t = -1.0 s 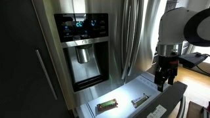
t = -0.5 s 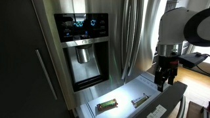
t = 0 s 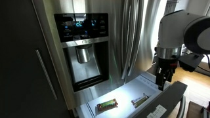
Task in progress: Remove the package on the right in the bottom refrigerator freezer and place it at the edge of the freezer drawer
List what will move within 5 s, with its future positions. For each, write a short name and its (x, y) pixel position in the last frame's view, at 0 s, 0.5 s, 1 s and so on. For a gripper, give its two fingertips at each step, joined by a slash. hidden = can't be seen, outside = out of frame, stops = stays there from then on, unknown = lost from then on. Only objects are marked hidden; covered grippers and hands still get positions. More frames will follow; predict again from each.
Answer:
gripper: (168, 81)/(161, 89) (161, 82)/(157, 90) (159, 81)/(155, 88) (159, 81)/(155, 88) (160, 83)/(156, 89) (157, 85)/(154, 91) (157, 86)/(155, 93) (149, 87)/(149, 95) (146, 90)/(147, 98) (143, 92)/(146, 100) (142, 96)/(144, 101)

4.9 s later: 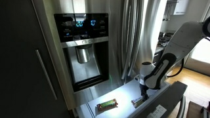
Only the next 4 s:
silver and yellow snack bar package: (140, 101) (140, 98) (141, 96) (143, 94) (148, 96) (154, 98) (162, 106) (163, 108) (163, 108)
gripper: (142, 96)/(144, 101) (142, 97)/(143, 99) (144, 94)/(145, 96) (145, 93)/(146, 94) (148, 91)/(149, 93) (155, 95)/(157, 97) (164, 100)/(167, 102) (162, 98)/(170, 104) (163, 86)/(170, 94)

